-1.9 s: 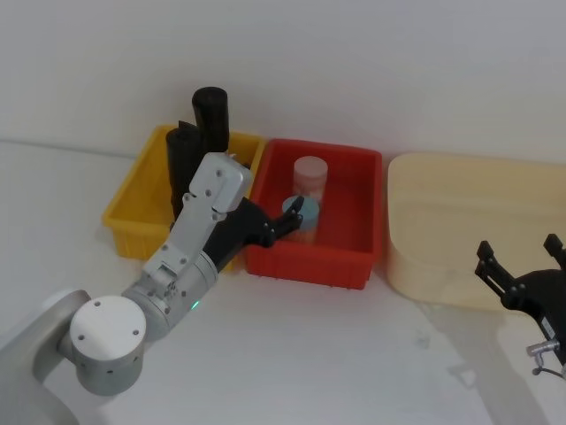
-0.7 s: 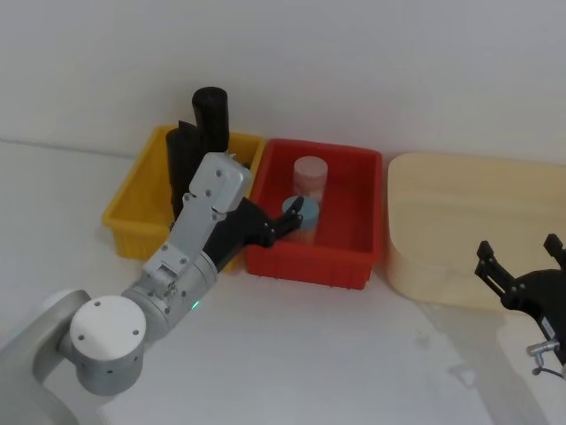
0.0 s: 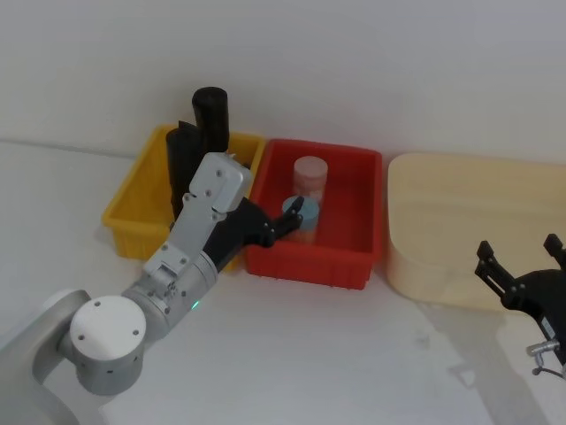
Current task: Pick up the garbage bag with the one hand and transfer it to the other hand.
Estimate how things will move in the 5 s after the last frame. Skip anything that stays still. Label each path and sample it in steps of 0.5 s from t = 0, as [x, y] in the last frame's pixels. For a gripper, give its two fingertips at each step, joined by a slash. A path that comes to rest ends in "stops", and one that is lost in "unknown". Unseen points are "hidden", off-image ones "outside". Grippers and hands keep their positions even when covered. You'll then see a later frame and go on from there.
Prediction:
left gripper: [247, 166]/[300, 200] [247, 166]/[300, 200] [247, 166]/[300, 200] [247, 166]/[300, 200] [247, 166]/[300, 200] [247, 166]/[300, 200] [248, 164]/[300, 201] [207, 153]/[257, 194] [136, 144]/[192, 179] [127, 150]/[185, 180] [153, 154]/[204, 179]
right gripper: [485, 245]/[552, 238] [485, 245]/[552, 238] [485, 245]/[552, 238] [485, 245]/[552, 238] [485, 245]/[552, 238] [485, 245]/[552, 238] [476, 243]/[542, 234] [444, 228]/[505, 214] [392, 189]/[445, 171] [365, 161]/[415, 143] [361, 154]/[408, 138]

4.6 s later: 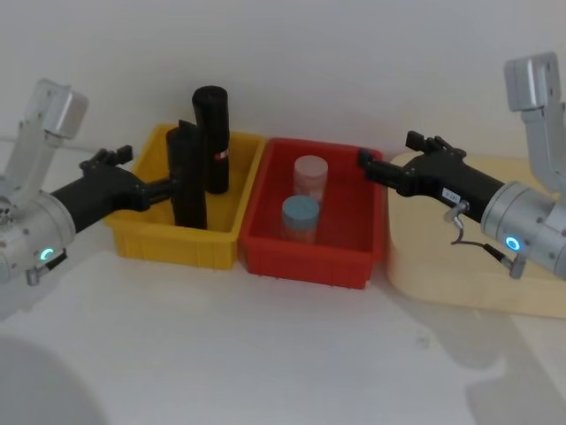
left gripper: [128, 152]/[187, 181] [159, 154]/[208, 179] [171, 152]/[217, 177] [155, 145]/[204, 172] [139, 142]/[190, 168] [163, 146]/[208, 171] [184, 145]/[225, 168] [191, 141]/[223, 158] [201, 140]/[217, 151] stops
right gripper: [362, 156]/[410, 139] [360, 154]/[408, 138] [359, 155]/[405, 140] [360, 159]/[405, 144] [364, 160]/[408, 145] [372, 157]/[419, 142] [376, 154]/[423, 138] [374, 152]/[420, 135] [373, 152]/[418, 134] [364, 151]/[407, 135] [333, 162]/[371, 144]

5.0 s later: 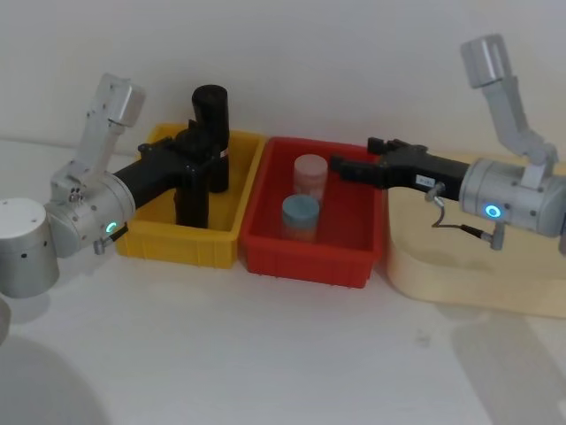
right gripper: [333, 162]/[371, 144] [310, 179]/[350, 157] [300, 192]/[341, 166] [289, 203]/[330, 176] [285, 210]/[325, 182] [283, 214]/[323, 186] [284, 217]/[323, 189] [283, 219]/[319, 192] [282, 219]/[313, 195] [281, 219]/[307, 198] [280, 219]/[298, 202]

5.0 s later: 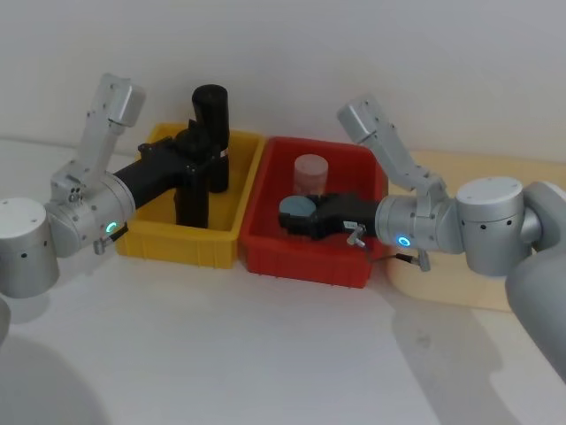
black garbage bag roll: [192, 181] [192, 179] [202, 158] [241, 80] [325, 36] [383, 50] [442, 63] [484, 61] [504, 58] [510, 56] [512, 55]
toothpick jar with blue lid: [297, 220] [297, 220] [293, 208] [319, 149] [397, 119] [469, 144] [542, 170] [510, 212] [482, 231] stops
left gripper: [201, 140]/[217, 151] [201, 138]/[217, 150] [210, 116]/[230, 129] [246, 36]/[271, 55] [333, 0]/[360, 11] [391, 6]/[418, 22] [448, 11]/[477, 32] [491, 8]/[520, 29] [513, 5]/[542, 25] [520, 4]/[549, 24] [522, 4]/[551, 24]
right gripper: [280, 219]/[298, 202] [280, 217]/[298, 200] [277, 205]/[294, 187] [302, 142]/[324, 120] [378, 110]/[404, 87] [453, 135]/[478, 114] [527, 160]/[551, 141] [530, 170]/[564, 148] [522, 166]/[564, 143] [518, 137]/[564, 115] [505, 111]/[557, 89]

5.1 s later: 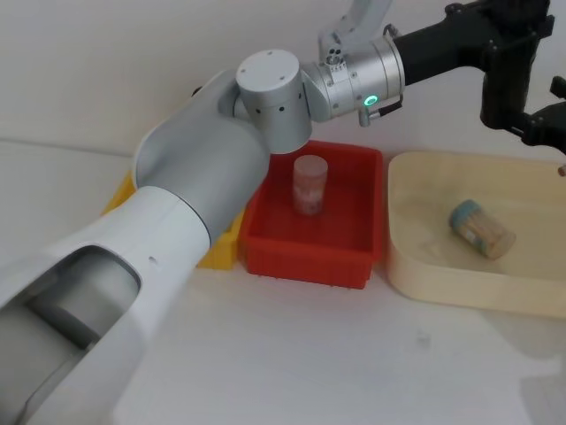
black garbage bag roll: [512, 55] [513, 55] [513, 55] [513, 55] [512, 55] [508, 58] [506, 59] [506, 60] [534, 57] [538, 132] [542, 207]
left gripper: [522, 4]/[551, 24] [523, 4]/[552, 24] [523, 4]/[552, 24] [523, 4]/[552, 24] [523, 4]/[552, 24] [523, 4]/[552, 24] [523, 4]/[552, 24] [516, 1]/[558, 30] stops
right gripper: [502, 106]/[555, 85] [486, 89]/[547, 72] [475, 79]/[536, 64] [466, 77]/[526, 60] [464, 79]/[517, 62] [469, 78]/[508, 64] [471, 77]/[504, 65] [471, 78]/[504, 66] [501, 75]/[534, 63] [527, 84]/[547, 70] [552, 93]/[561, 77]

